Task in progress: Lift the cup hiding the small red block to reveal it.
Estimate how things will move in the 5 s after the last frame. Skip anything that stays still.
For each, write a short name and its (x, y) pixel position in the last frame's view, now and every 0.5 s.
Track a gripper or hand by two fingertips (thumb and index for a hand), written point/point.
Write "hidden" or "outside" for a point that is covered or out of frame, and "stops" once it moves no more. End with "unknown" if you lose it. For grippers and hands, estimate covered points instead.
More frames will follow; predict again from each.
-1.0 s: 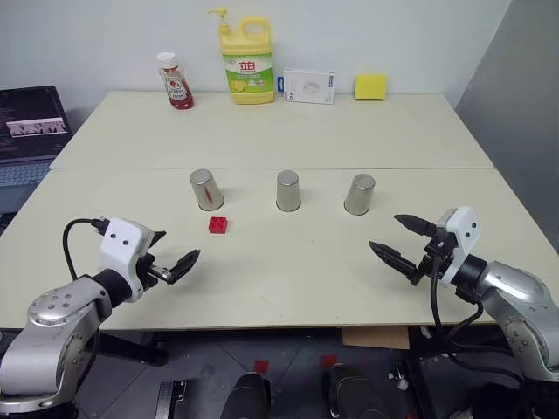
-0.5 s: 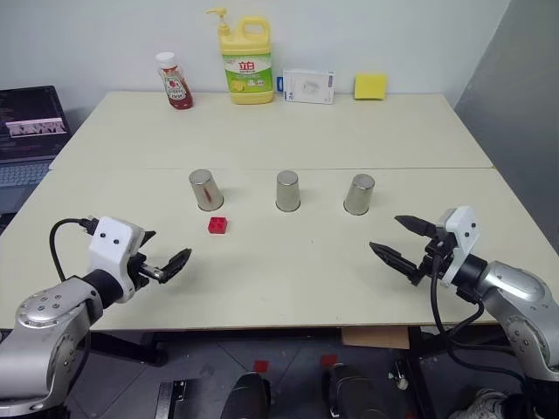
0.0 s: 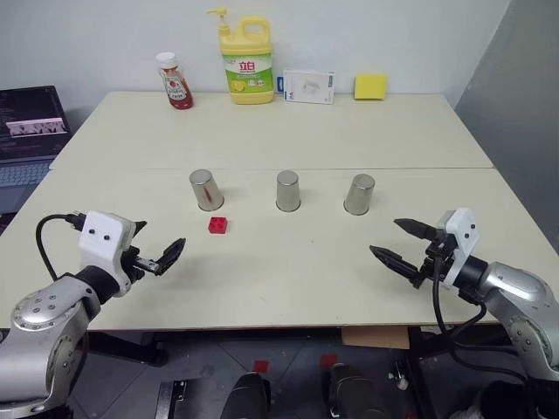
steel cup: (206, 190) (206, 190) (206, 190) (207, 194) (211, 214) (241, 179) (273, 191) (279, 195) (278, 195) (276, 193) (274, 189)
steel cup: (288, 191) (288, 191) (288, 191) (288, 191) (288, 191) (249, 203) (210, 193) (203, 190) (201, 190) stops
left gripper: (185, 238)/(147, 222) (188, 244)/(152, 226) (186, 244)/(150, 227) (189, 245)/(152, 227) (189, 245)/(153, 227) (191, 244)/(156, 225) (198, 240)/(164, 221) (206, 238)/(175, 215) (210, 249)/(184, 223) (213, 255)/(189, 227) (216, 254)/(191, 227)
right gripper: (369, 246)/(393, 220) (372, 246)/(396, 221) (375, 248)/(399, 222) (373, 249)/(397, 222) (373, 247)/(397, 221) (373, 247)/(397, 221) (372, 247)/(397, 221) (345, 244)/(371, 218) (305, 212)/(326, 192) (280, 193)/(301, 176) (271, 189)/(292, 172)
hand on the left: outside outside (367, 127)/(355, 126) (217, 201)/(196, 176) (225, 217)/(195, 207) (254, 183)/(227, 178) (288, 198)/(260, 196) outside outside outside outside
hand on the right: outside outside outside outside (289, 172)/(272, 179) (253, 189)/(233, 200) (200, 181)/(177, 196) (461, 152)/(452, 167) outside outside outside

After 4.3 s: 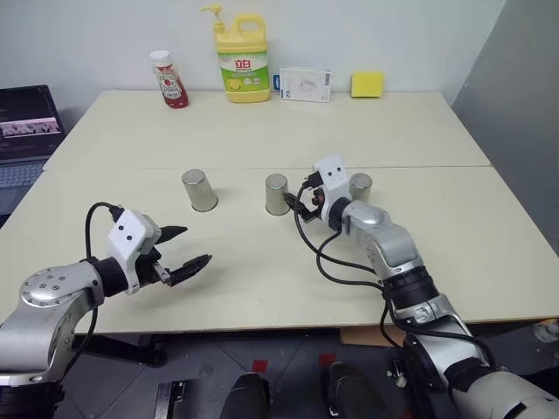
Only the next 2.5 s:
steel cup: (277, 195) (275, 190) (273, 186) (279, 172) (303, 176) (307, 194)
steel cup: (200, 190) (198, 191) (197, 191) (197, 191) (192, 191) (188, 192)
left gripper: (212, 256)/(188, 228) (215, 255)/(190, 227) (217, 253)/(193, 226) (220, 251)/(196, 224) (226, 246)/(202, 218) (223, 250)/(199, 222)
right gripper: (284, 195)/(304, 177) (275, 190)/(296, 173) (266, 186)/(287, 170) (267, 173)/(289, 157) (291, 177)/(314, 160) (288, 177)/(315, 163)

